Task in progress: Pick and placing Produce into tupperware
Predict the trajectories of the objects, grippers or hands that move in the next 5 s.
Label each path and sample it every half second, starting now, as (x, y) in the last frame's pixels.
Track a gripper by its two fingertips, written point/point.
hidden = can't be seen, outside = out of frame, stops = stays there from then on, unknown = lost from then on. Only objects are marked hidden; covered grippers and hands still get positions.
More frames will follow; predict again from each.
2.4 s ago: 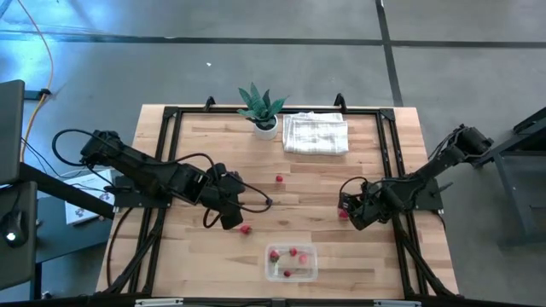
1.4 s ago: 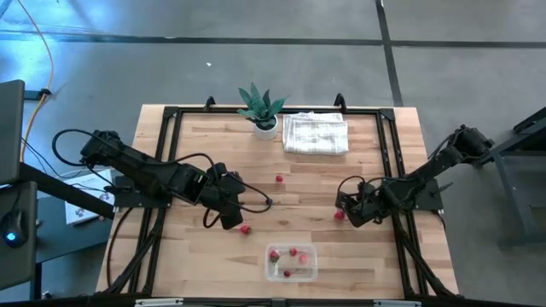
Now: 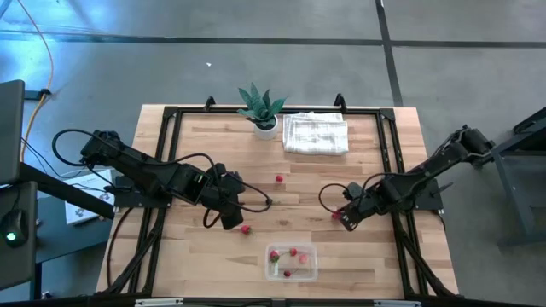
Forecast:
red strawberry: (337, 216) hidden hidden hidden hidden (297, 225) hidden hidden hidden (297, 260) (297, 260)
robot's left gripper: (239, 191)/(244, 204) (239, 191)/(244, 203) (239, 191)/(244, 203) (240, 191)/(245, 204) (240, 191)/(245, 204) (240, 190)/(245, 203) (240, 190)/(245, 203) (240, 190)/(245, 204) (256, 203)/(258, 217) (241, 183)/(244, 196) (275, 195)/(275, 208)
robot's right gripper: (349, 215)/(352, 212) (344, 219)/(347, 212) (344, 221)/(346, 213) (343, 215)/(344, 212) (338, 212)/(338, 212) (306, 226)/(306, 226) (300, 259)/(300, 259) (299, 261)/(301, 256) (310, 232)/(314, 226) (311, 211)/(315, 205) (325, 205)/(330, 200)

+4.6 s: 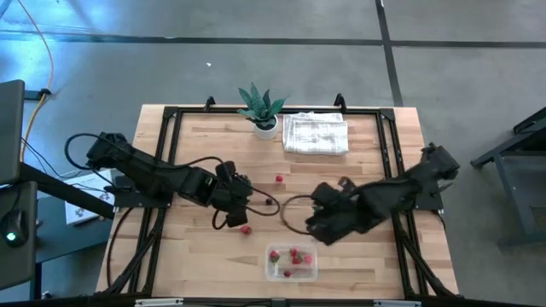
robot's left gripper: (246, 185)/(250, 198) (276, 197)/(276, 210) (275, 199)/(273, 211) (275, 197)/(274, 209) (276, 189)/(279, 201) (265, 185)/(271, 193) (251, 205)/(251, 214) (253, 235)/(248, 243) (252, 233)/(247, 241) (250, 231)/(246, 239) (251, 233)/(251, 233)
robot's right gripper: (313, 208)/(318, 202) (325, 205)/(330, 200) stops

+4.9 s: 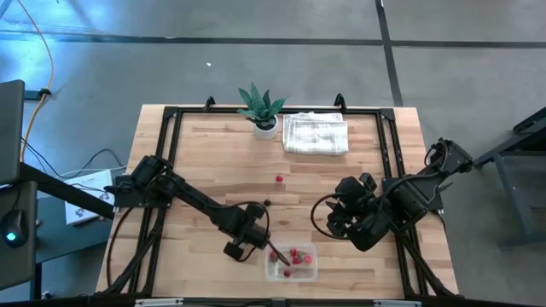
red strawberry: (297, 260) (297, 260) (297, 260) (297, 260) (297, 260) (297, 260) (297, 260) (297, 260) (295, 260) (290, 261) (286, 261)
red strawberry: hidden hidden hidden hidden hidden hidden (285, 263) (285, 263) (283, 264) (279, 264) (274, 265)
clear plastic container: (291, 263) (291, 263) (291, 263) (291, 263) (291, 263) (291, 263) (291, 263) (291, 263) (289, 263) (285, 263) (280, 263)
robot's left gripper: (251, 233)/(251, 234) (252, 231)/(252, 231) (281, 248)/(281, 248) (290, 262)/(290, 262) (288, 263)/(288, 263) (289, 257)/(286, 265) (263, 215)/(262, 225) (235, 172)/(238, 181) (233, 169)/(236, 178) stops
robot's right gripper: (327, 203)/(331, 197) (327, 203)/(331, 197) (327, 202)/(331, 197) (327, 200)/(332, 195) (327, 200)/(332, 195) (327, 201)/(332, 195) (346, 218)/(346, 217) (333, 253)/(333, 253) (315, 257)/(315, 257) (305, 256)/(305, 256) (306, 264)/(306, 264)

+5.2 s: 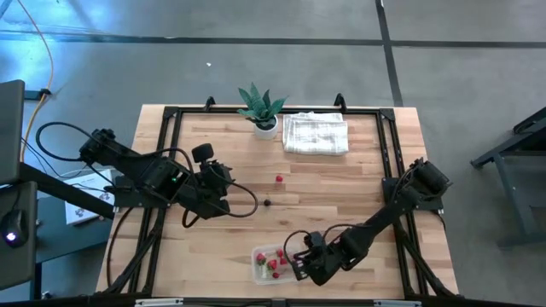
red strawberry: (284, 261) hidden hidden hidden hidden (283, 251) (283, 251) (282, 246) stops
red strawberry: (272, 265) hidden hidden hidden hidden (271, 252) stops
clear plastic container: (278, 263) (278, 262) (278, 261) (277, 259) (277, 253) (277, 250) (277, 250) (276, 246) stops
robot's left gripper: (232, 169)/(234, 178) (232, 170)/(235, 178) (232, 170)/(234, 179) (232, 171)/(234, 180) (232, 171)/(234, 180) (232, 171)/(234, 180) (232, 169)/(234, 178) (232, 169)/(234, 178) (237, 175)/(237, 184) (253, 182)/(252, 190) (263, 191)/(261, 198)
robot's right gripper: (303, 269)/(303, 269) (297, 282)/(297, 282) (286, 299)/(286, 299) (278, 283)/(278, 283) (274, 275)/(274, 275) (292, 286)/(292, 286) (292, 280)/(292, 280) (293, 269)/(293, 269) (305, 251)/(305, 251) (316, 229)/(316, 229) (328, 136)/(329, 136)

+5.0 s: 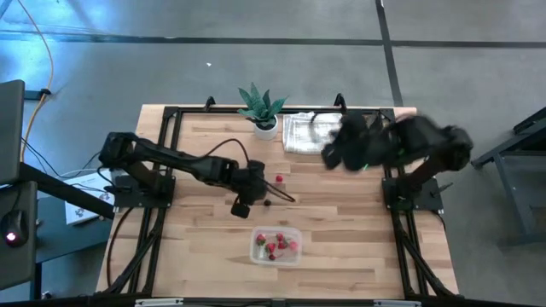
robot's left gripper: (263, 191)/(261, 198) (261, 197)/(257, 202) (268, 190)/(264, 195) (271, 192)/(267, 197) (272, 195)/(267, 200) (276, 181)/(272, 187) (273, 195)/(268, 200) (269, 202)/(264, 207) (274, 211)/(268, 216) stops
robot's right gripper: (328, 136)/(329, 136) (348, 114)/(348, 114) (338, 119)/(338, 119) (338, 118)/(338, 118) (338, 118)/(338, 118) (338, 118)/(338, 118) (339, 118)/(339, 118) (338, 119)/(338, 119) stops

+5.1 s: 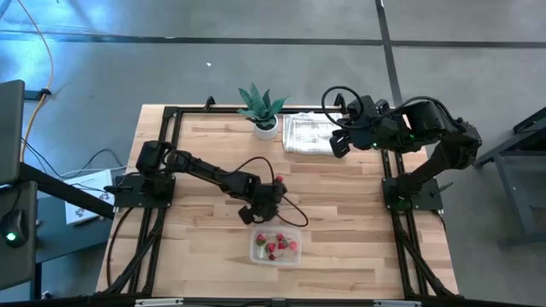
robot's left gripper: (274, 206)/(269, 211) (276, 204)/(271, 209) (263, 185)/(263, 192) (242, 194)/(239, 200) (240, 194)/(237, 200) (240, 195)/(237, 201) (239, 196)/(236, 202) (238, 196)/(235, 202) (238, 199)/(238, 199) (251, 195)/(251, 195) (278, 208)/(278, 208)

